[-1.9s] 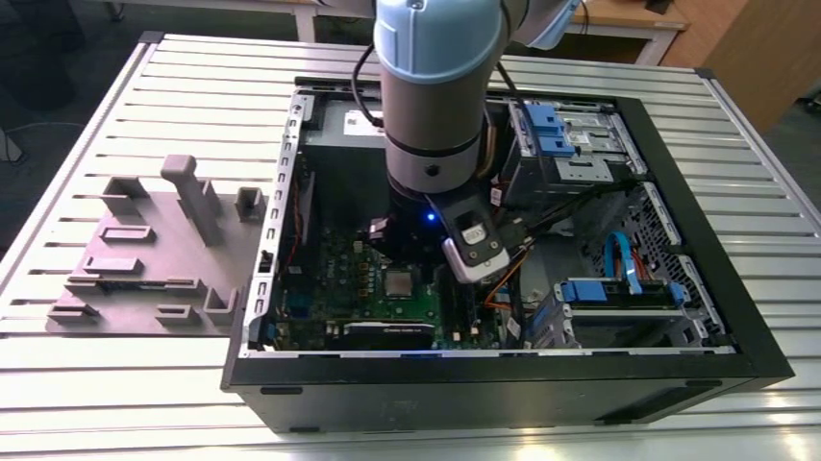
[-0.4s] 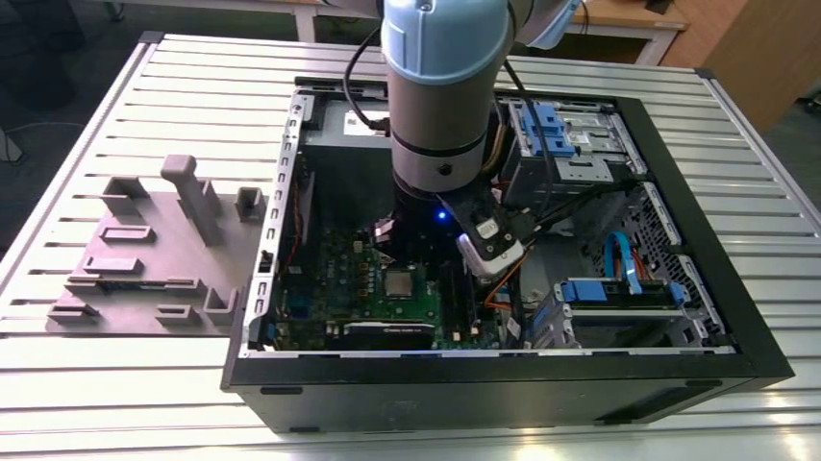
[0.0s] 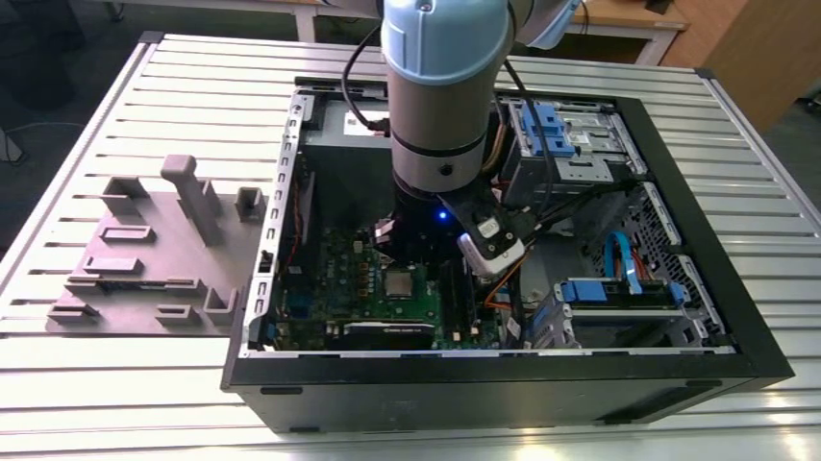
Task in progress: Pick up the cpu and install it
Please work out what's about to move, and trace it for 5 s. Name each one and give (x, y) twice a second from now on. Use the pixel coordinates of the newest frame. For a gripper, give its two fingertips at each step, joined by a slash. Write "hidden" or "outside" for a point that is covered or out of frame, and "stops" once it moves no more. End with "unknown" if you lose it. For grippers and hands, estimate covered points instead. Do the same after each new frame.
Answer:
gripper: (438, 278)/(438, 278) (438, 278)/(438, 278) (438, 277)/(437, 277) (437, 272)/(437, 272) (437, 266)/(437, 266) (438, 265)/(438, 265) (438, 264)/(438, 264) (438, 263)/(437, 263) (436, 256)/(436, 256) stops

